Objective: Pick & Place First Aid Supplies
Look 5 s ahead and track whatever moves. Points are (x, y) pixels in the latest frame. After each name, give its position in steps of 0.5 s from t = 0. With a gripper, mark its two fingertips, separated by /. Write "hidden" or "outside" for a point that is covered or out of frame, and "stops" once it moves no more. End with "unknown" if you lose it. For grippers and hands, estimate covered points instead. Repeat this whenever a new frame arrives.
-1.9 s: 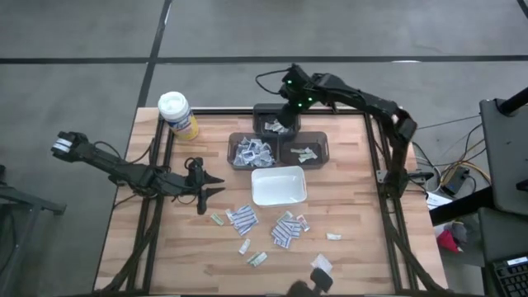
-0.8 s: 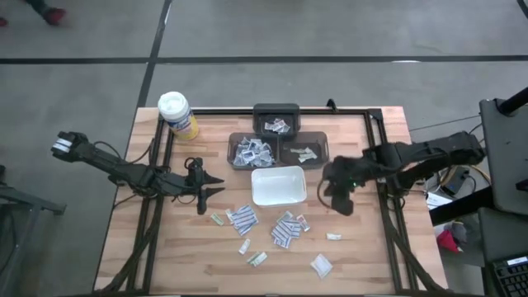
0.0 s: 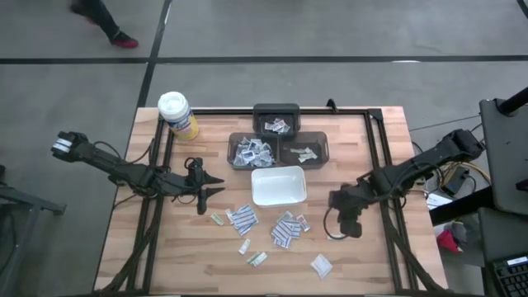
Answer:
robot's left gripper: (224, 181)/(225, 188) (224, 181)/(225, 188) (224, 181)/(225, 188) (224, 181)/(225, 188) (224, 181)/(225, 188) (223, 181)/(224, 188) (221, 178)/(221, 185) (212, 177)/(212, 184) stops
robot's right gripper: (337, 222)/(338, 221) (342, 229)/(343, 228) (340, 234)/(343, 232) (342, 237)/(348, 236) (339, 238)/(346, 237) (334, 238)/(339, 238) stops

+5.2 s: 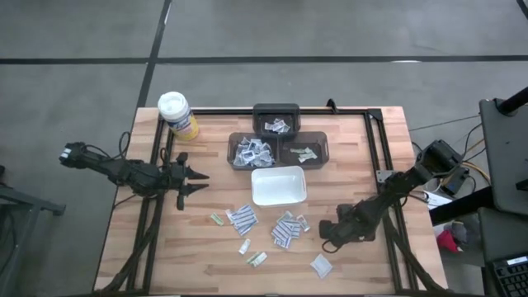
green and white wrapped bandage: hidden hidden hidden hidden (318, 172) (295, 149) hidden (298, 146) (299, 148) stops
robot's right gripper: (337, 239)/(342, 240) (341, 238)/(343, 238) (344, 238)/(344, 238) (341, 223)/(341, 223) (317, 182)/(317, 182) (316, 139)/(316, 139) (312, 135)/(312, 135) (303, 142)/(303, 142) (303, 149)/(303, 149) (301, 148)/(301, 148) (298, 148)/(301, 146)

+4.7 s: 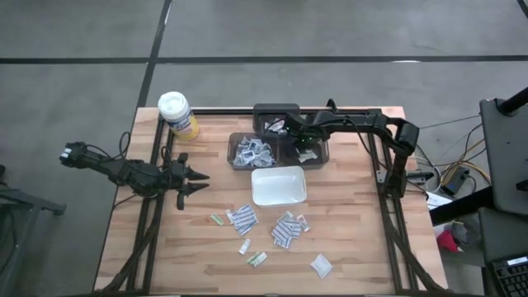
robot's left gripper: (211, 180)/(211, 186) (211, 180)/(211, 186) (211, 180)/(211, 186) (211, 180)/(211, 186) (211, 180)/(211, 186) (210, 192)/(209, 198) (209, 197)/(207, 203) (215, 199)/(213, 205) (218, 200)/(218, 206) (219, 215)/(219, 221) (209, 215)/(212, 219)
robot's right gripper: (299, 148)/(301, 148) (298, 146)/(301, 144) (299, 141)/(302, 140) (298, 158)/(299, 156) (298, 191)/(299, 189) (299, 198)/(300, 196) (313, 189)/(313, 188) (324, 185)/(324, 184) (339, 180)/(339, 179) (344, 179)/(343, 178) (339, 183)/(339, 182)

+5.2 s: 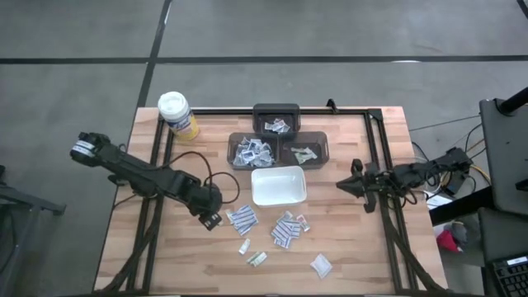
green and white wrapped bandage: (217, 219) hidden hidden hidden hidden hidden hidden hidden (262, 196) (288, 183) (308, 161)
robot's left gripper: (207, 214)/(211, 219) (207, 214)/(210, 218) (212, 211)/(217, 214) (210, 212)/(215, 215) (209, 212)/(214, 216) (210, 212)/(212, 214) (210, 211)/(210, 212) (228, 204)/(228, 204) (254, 192)/(254, 192) (279, 184)/(279, 184) (302, 154)/(302, 154)
robot's right gripper: (337, 186)/(336, 185) (336, 187)/(335, 185) (336, 187)/(335, 185) (336, 187)/(335, 185) (336, 187)/(335, 185) (336, 187)/(335, 185) (336, 187)/(335, 185) (339, 183)/(339, 182) (343, 179)/(342, 178) (342, 162)/(342, 161) (343, 161)/(342, 160)

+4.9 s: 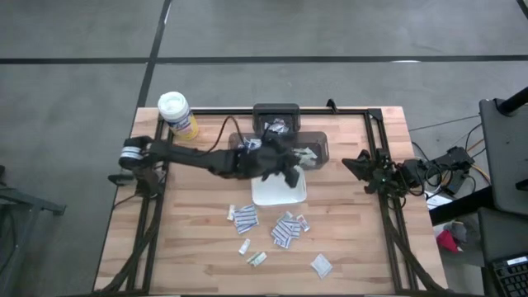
robot's left gripper: (299, 159)/(299, 159) (306, 148)/(306, 148) (306, 148)/(306, 148) (306, 149)/(306, 149) (305, 151)/(305, 151) (306, 150)/(306, 150) (306, 152)/(306, 152) (306, 152)/(306, 152) (306, 152)/(306, 152) (304, 149)/(307, 155) (274, 128)/(281, 137)
robot's right gripper: (343, 161)/(342, 160) (339, 161)/(339, 160) (329, 161)/(331, 153) (323, 158)/(328, 147) (314, 157)/(319, 146) (313, 160)/(316, 150) (313, 158)/(315, 152) (314, 156)/(314, 156) (314, 158)/(314, 158) (314, 155)/(314, 155) (311, 141)/(311, 141)

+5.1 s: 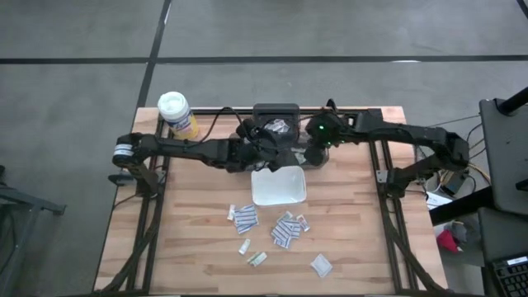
robot's left gripper: (270, 130)/(277, 138) (249, 134)/(257, 141) (232, 137)/(239, 144) (227, 140)/(235, 147) (227, 140)/(234, 147) (228, 141)/(235, 148) (228, 142)/(235, 149) (243, 152)/(248, 159) (248, 170)/(252, 179) (257, 199)/(261, 210) (250, 228)/(256, 237)
robot's right gripper: (308, 142)/(308, 142) (304, 147)/(304, 147) (302, 151)/(302, 151) (302, 151)/(302, 151) (302, 151)/(303, 148) (308, 150)/(310, 144) (320, 147)/(321, 142) (336, 156)/(336, 152) (344, 156)/(345, 153) (344, 157)/(344, 155) (341, 160)/(341, 158)

